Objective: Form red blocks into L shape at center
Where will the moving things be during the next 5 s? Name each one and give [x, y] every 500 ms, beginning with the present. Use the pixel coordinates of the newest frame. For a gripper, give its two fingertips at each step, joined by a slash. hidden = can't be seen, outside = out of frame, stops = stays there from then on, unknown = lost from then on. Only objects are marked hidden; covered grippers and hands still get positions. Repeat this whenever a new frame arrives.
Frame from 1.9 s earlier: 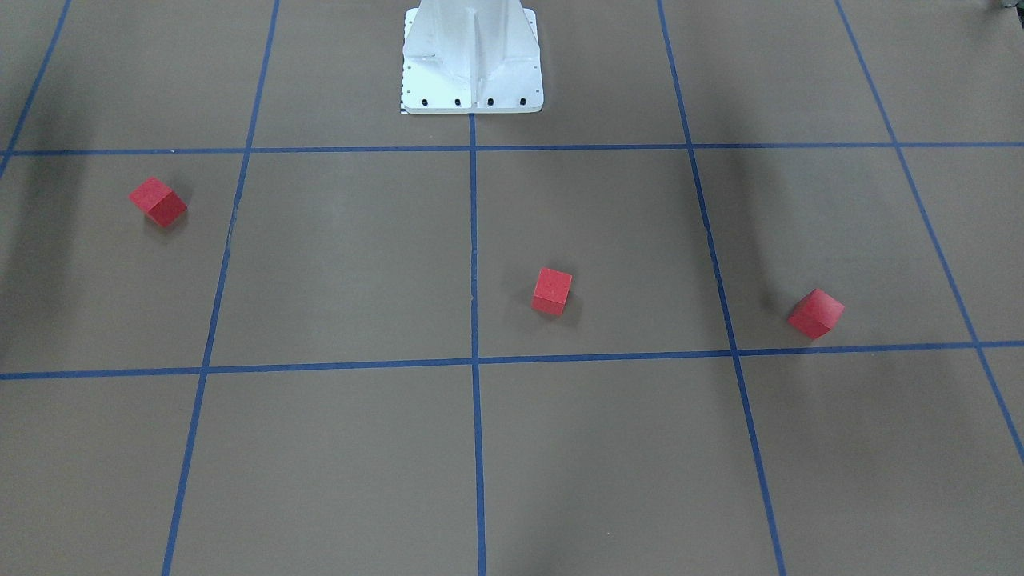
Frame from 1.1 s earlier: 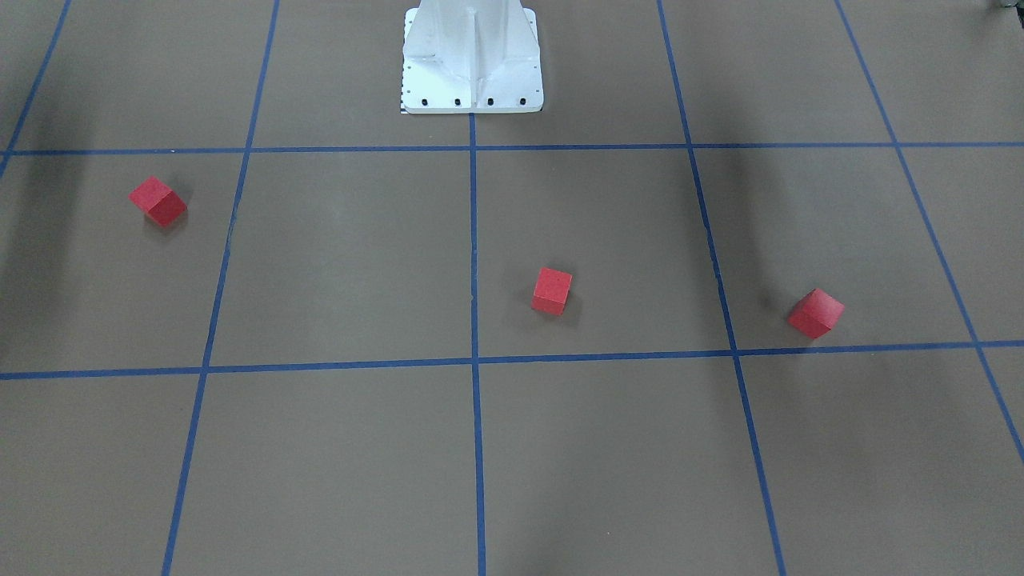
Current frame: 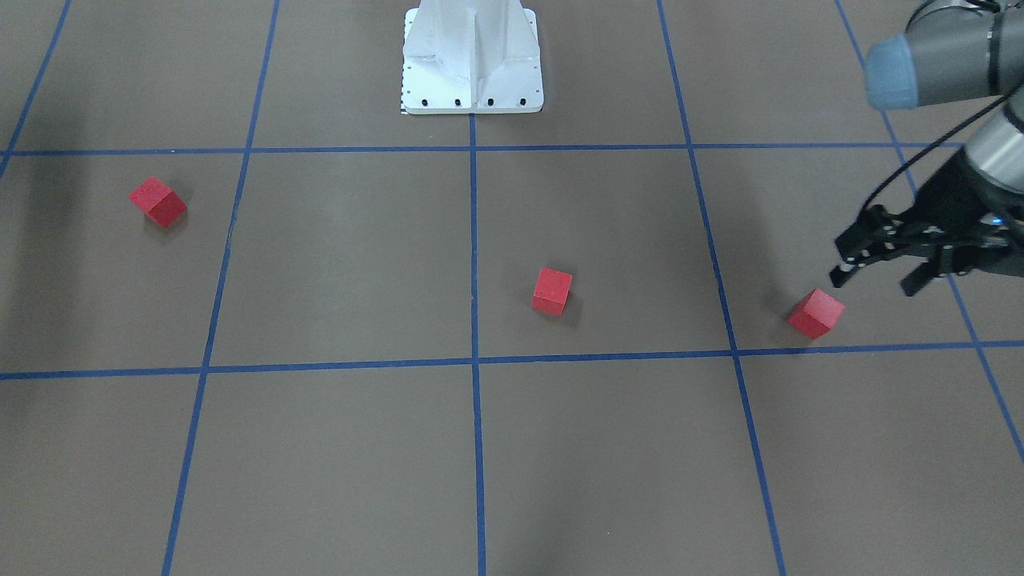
red block: [552, 291] [552, 291] [552, 291] [552, 291] [552, 291] [549, 292] [521, 303] [493, 315] [486, 311] [480, 306] [477, 301]
robot's left gripper: [907, 291]/[840, 282] [698, 276]/[635, 269] [615, 283]/[557, 274] [586, 294]/[530, 285] [578, 295]/[524, 286] [573, 294]/[524, 286] [552, 299]/[521, 294] [508, 313]/[474, 313] [492, 307]/[459, 307] [489, 301]/[457, 301] [504, 299]/[449, 302]

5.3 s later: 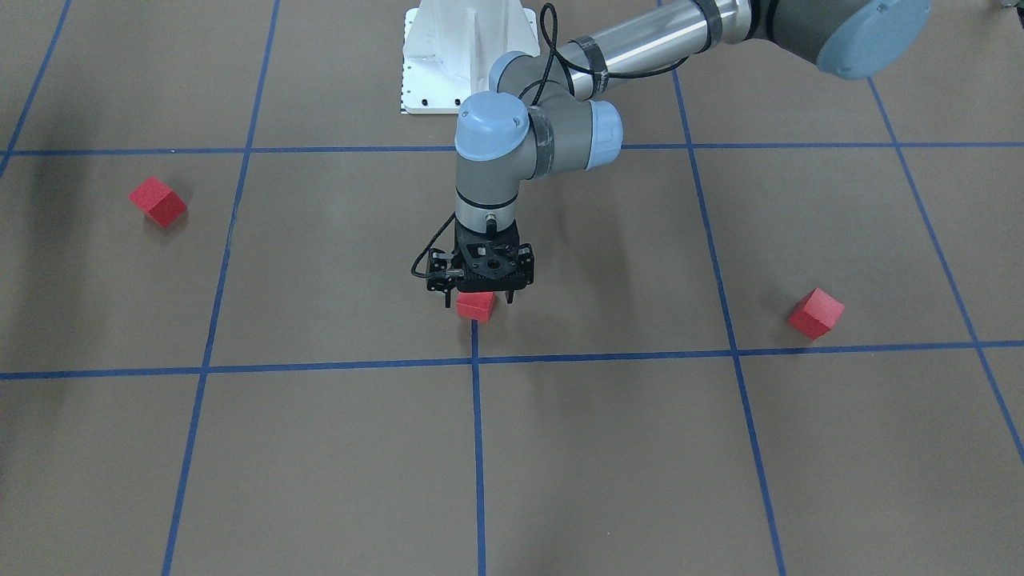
red block: [158, 202] [158, 202] [158, 202] [158, 202] [158, 202] [158, 202] [158, 202] [158, 205] [157, 203] [253, 209] [366, 216]
robot's left gripper: [507, 306]/[450, 309] [533, 316]/[471, 320] [567, 318]/[504, 322] [579, 318]/[516, 321] [586, 315]/[524, 319] [593, 315]/[532, 319] [593, 314]/[532, 318] [595, 314]/[536, 317] [606, 312]/[545, 314] [716, 320]/[654, 318] [874, 319]/[808, 313]
robot's right gripper: outside [93, 223]/[32, 241] [141, 214]/[83, 243] [174, 201]/[123, 234] [186, 195]/[138, 228] [182, 187]/[135, 219] [176, 183]/[132, 213] [171, 188]/[140, 209] [176, 189]/[146, 207] [299, 197]/[266, 213] [424, 186]/[388, 194]

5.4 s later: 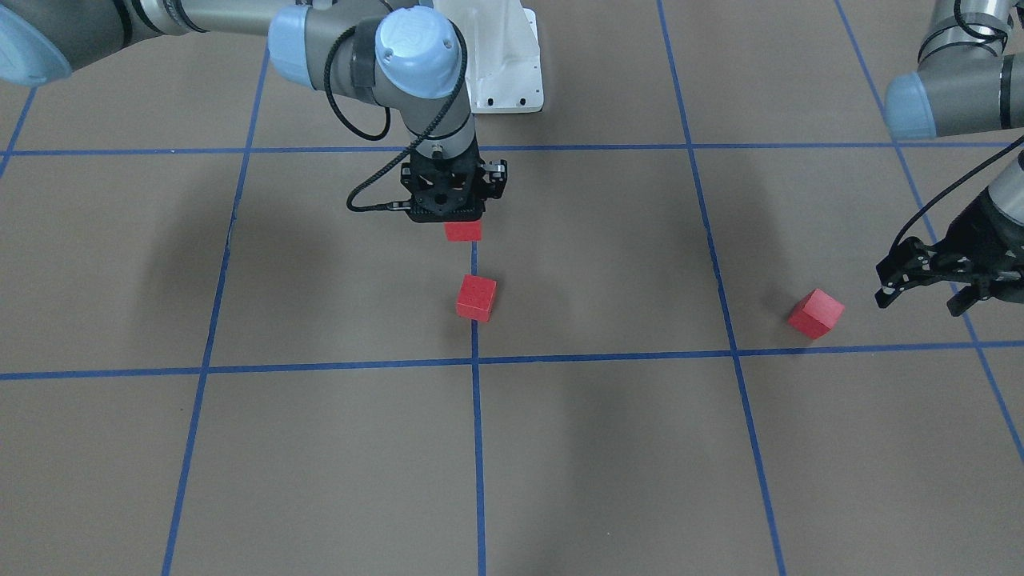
red block: [477, 298] [476, 301] [476, 304] [475, 308] [474, 316] stops
red block: [462, 222] [468, 241] [473, 260] [476, 276] [475, 283] [473, 289] stops
robot's left gripper: [948, 311]/[880, 303] [959, 307]/[891, 299] [960, 307]/[893, 299] [961, 306]/[893, 299] [960, 306]/[893, 299] [960, 306]/[893, 298] [960, 306]/[893, 299] [950, 301]/[887, 300] [917, 288]/[866, 298] [868, 288]/[829, 312] [850, 299]/[815, 327]
robot's right gripper: [481, 206]/[447, 207] [507, 238]/[475, 236] [498, 253]/[465, 251] [497, 263]/[464, 263] [497, 271]/[464, 272] [489, 278]/[456, 280] [497, 276]/[447, 278] [504, 283]/[446, 287] [487, 300]/[425, 305] [471, 313]/[408, 317] [465, 315]/[401, 321]

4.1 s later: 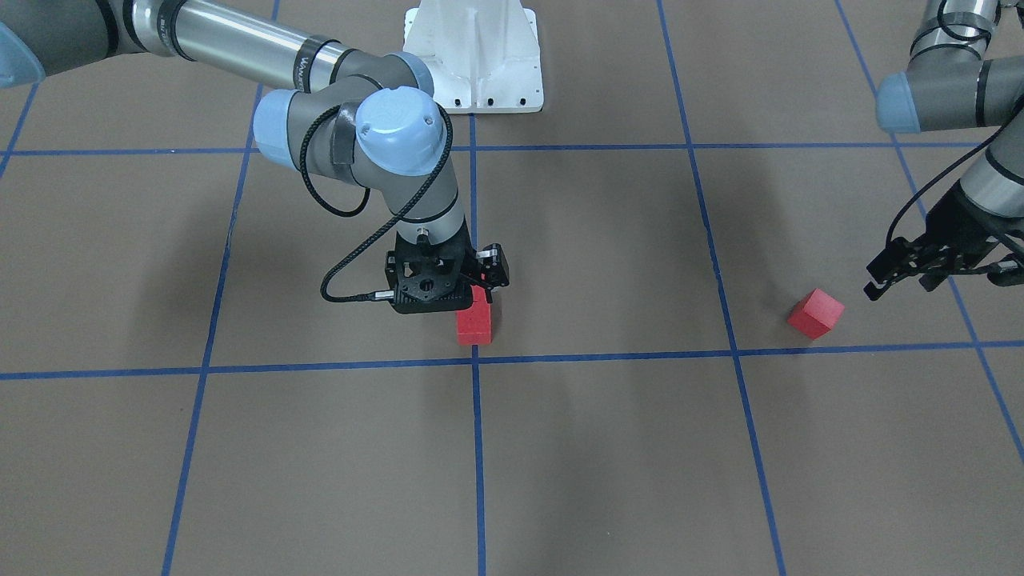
red block: [816, 314] [816, 314] [816, 314] [816, 314] [816, 314] [811, 315] [773, 321] [678, 333] [600, 338] [559, 333] [542, 327]
robot's left gripper: [910, 288]/[860, 300] [864, 288]/[826, 313] [849, 302]/[813, 330] [852, 308]/[817, 337] [844, 308]/[809, 338] [834, 312]/[809, 334] [803, 323]/[783, 344] [707, 331]/[692, 360] [605, 331]/[596, 363] [561, 314]/[557, 347] [549, 311]/[547, 343]
robot's right gripper: [484, 303]/[422, 307] [470, 314]/[406, 319] [464, 315]/[400, 321] [459, 315]/[395, 320] [457, 316]/[393, 321] [457, 315]/[394, 320] [425, 320]/[359, 329] [324, 338]/[255, 354] [266, 335]/[196, 354] stops

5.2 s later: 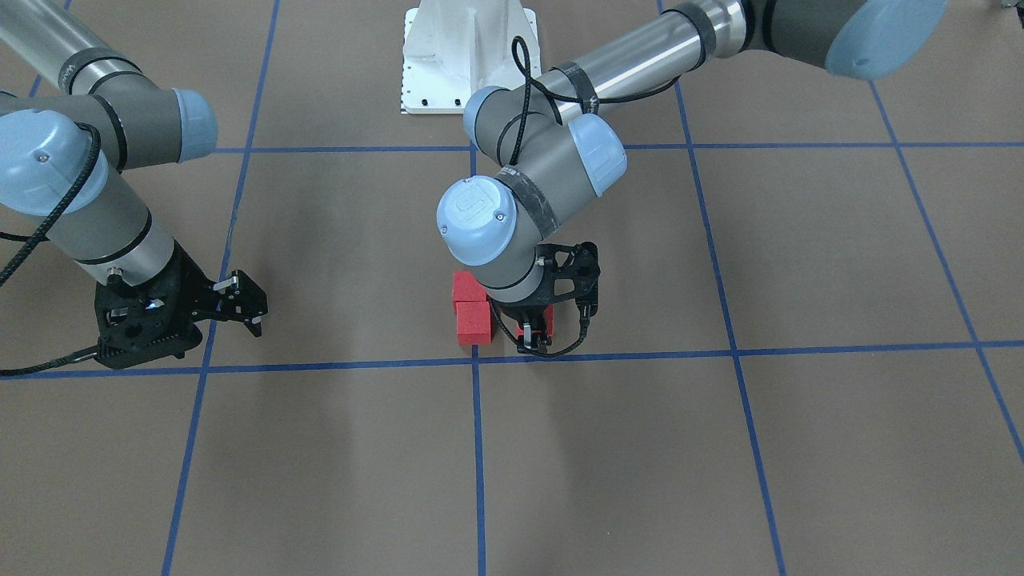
red block: [536, 325] [526, 323] [519, 321] [515, 320] stops
robot's left gripper: [546, 310]/[545, 342] [535, 308]/[534, 339] [527, 309]/[525, 340] [524, 306]/[522, 337] [523, 305]/[521, 336] [521, 303]/[519, 334] [521, 302]/[519, 334] [525, 292]/[520, 345] [572, 292]/[558, 348] [697, 270]/[660, 317] [838, 277]/[778, 308]
robot's right gripper: [259, 332]/[188, 353] [258, 332]/[188, 353] [258, 333]/[188, 353] [257, 333]/[187, 353] [258, 333]/[188, 353] [258, 333]/[187, 354] [255, 335]/[184, 355] [249, 338]/[178, 358] [240, 342]/[167, 361] [221, 344]/[147, 362] [166, 356]/[87, 370]

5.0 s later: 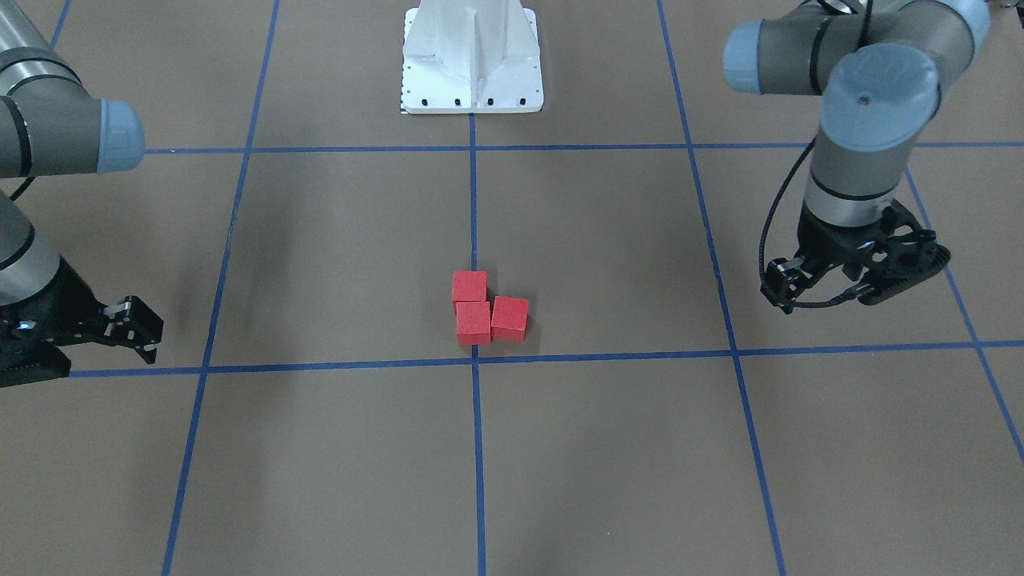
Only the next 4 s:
robot's left gripper: [844, 278]/[783, 308] [989, 282]/[912, 292] outside/[1012, 239] outside outside outside stops
robot's right gripper: [160, 357]/[81, 371] [12, 371]/outside outside outside outside outside stops

